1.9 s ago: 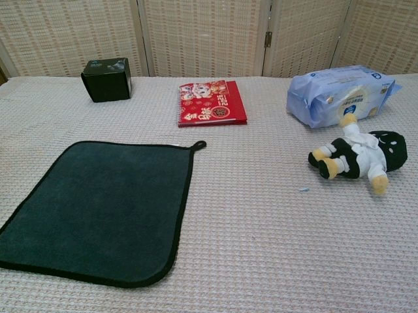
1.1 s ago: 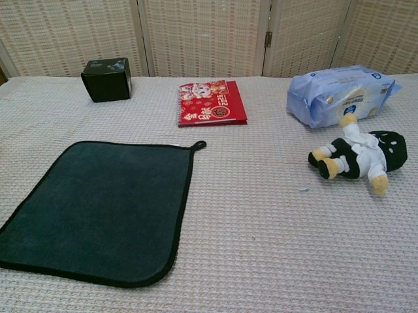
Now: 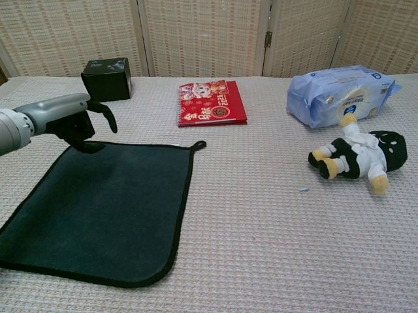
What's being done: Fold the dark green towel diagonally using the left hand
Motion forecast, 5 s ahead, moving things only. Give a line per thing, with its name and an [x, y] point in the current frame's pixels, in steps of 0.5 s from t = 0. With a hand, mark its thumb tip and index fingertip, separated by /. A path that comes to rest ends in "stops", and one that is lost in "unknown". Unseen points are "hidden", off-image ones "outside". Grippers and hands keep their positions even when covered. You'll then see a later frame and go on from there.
dark green and yellow towel: [102, 209] [102, 209] [102, 209] [102, 209] [102, 208] [102, 207] [97, 217] [93, 226] [91, 229] [88, 232] [88, 233]
left robot hand: [104, 145]/[116, 132] [120, 147]/[129, 134] [128, 149]/[136, 140] [129, 151]/[134, 145] [129, 147]/[131, 142] [127, 147]/[129, 141] [104, 174]/[109, 167] [85, 202]/[92, 193] [75, 224]/[83, 212] [60, 235]/[69, 225] [59, 243]/[67, 233]

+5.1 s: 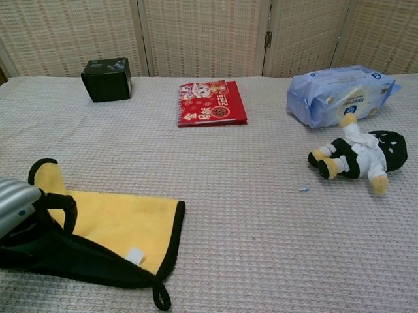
left robot hand: [59, 245]/[67, 234] [54, 245]/[81, 212] [62, 205]/[86, 184] [83, 173]/[101, 161] [89, 176]/[101, 169] [88, 185]/[96, 179] [84, 184]/[90, 180] [73, 181]/[77, 177] [40, 185]/[44, 181] [13, 195]/[43, 162] outside

